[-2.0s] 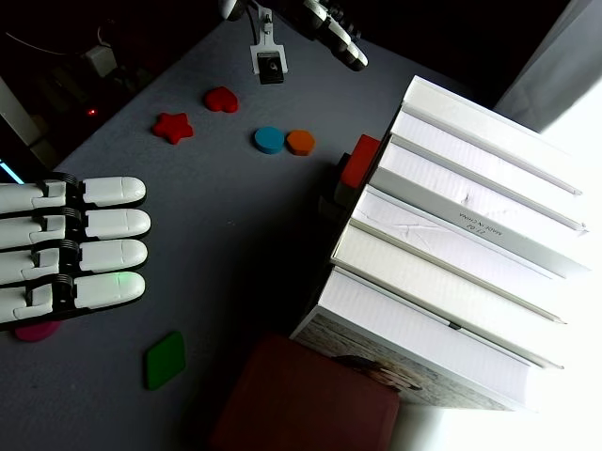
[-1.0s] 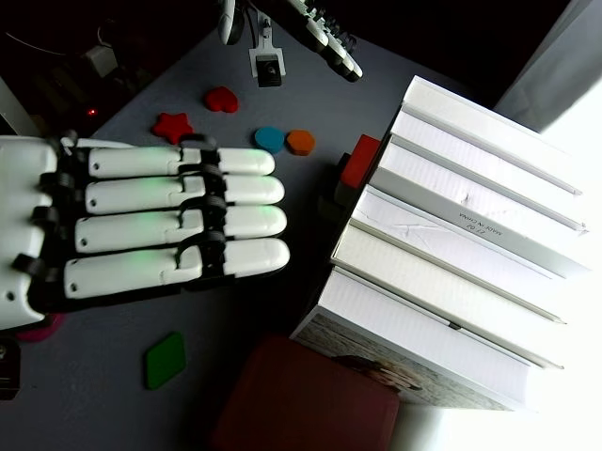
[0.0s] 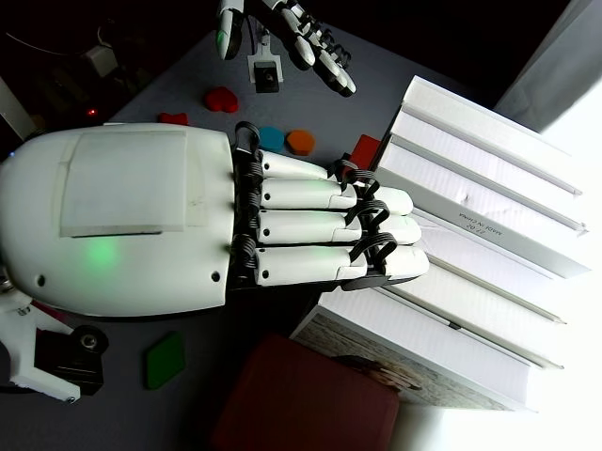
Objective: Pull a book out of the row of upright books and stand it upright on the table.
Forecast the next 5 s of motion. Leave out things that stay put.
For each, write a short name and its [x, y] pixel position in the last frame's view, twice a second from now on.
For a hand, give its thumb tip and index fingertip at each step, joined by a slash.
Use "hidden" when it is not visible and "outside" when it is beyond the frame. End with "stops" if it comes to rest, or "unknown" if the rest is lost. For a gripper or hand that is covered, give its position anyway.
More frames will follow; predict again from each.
white book with dark portrait cover: [414, 260] [395, 252] [376, 243] [341, 227] [319, 215] [317, 213] [317, 213] [317, 213] [317, 213] [315, 218] [310, 224]
left robot hand: [259, 174]/[386, 205] [223, 160]/[345, 186] [188, 146]/[303, 167] [146, 144]/[256, 150] [124, 148]/[239, 126] [139, 122]/[231, 30] [147, 171]/[249, 74] [169, 178]/[274, 101] [184, 190]/[287, 123] [190, 225]/[300, 137] [213, 217]/[301, 157]

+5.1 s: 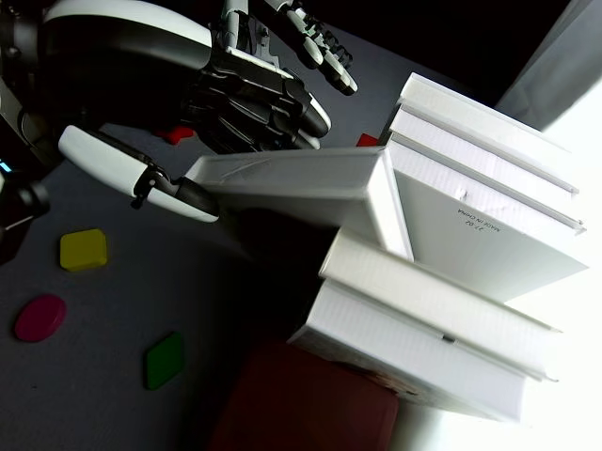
white book with dark portrait cover: [309, 225] [272, 207] [235, 188] [200, 185] [165, 182] [161, 179] [178, 175] [195, 172] [202, 171] stops
left robot hand: [218, 213]/[301, 162] [182, 196]/[250, 138] [147, 179]/[199, 115] [118, 163]/[170, 112] [90, 147]/[141, 110] [86, 146]/[153, 99] [99, 154]/[192, 82] [112, 163]/[231, 66] [89, 171]/[225, 98] [42, 179]/[189, 162] [71, 246]/[211, 299]
right robot hand: [233, 59]/[318, 67] [235, 61]/[320, 66] [236, 62]/[323, 66] [237, 60]/[325, 64] [238, 58]/[327, 63] [239, 58]/[329, 63] [241, 60]/[329, 65] [244, 61]/[330, 66] [245, 54]/[335, 58] [245, 41]/[342, 44] [246, 31]/[344, 30]

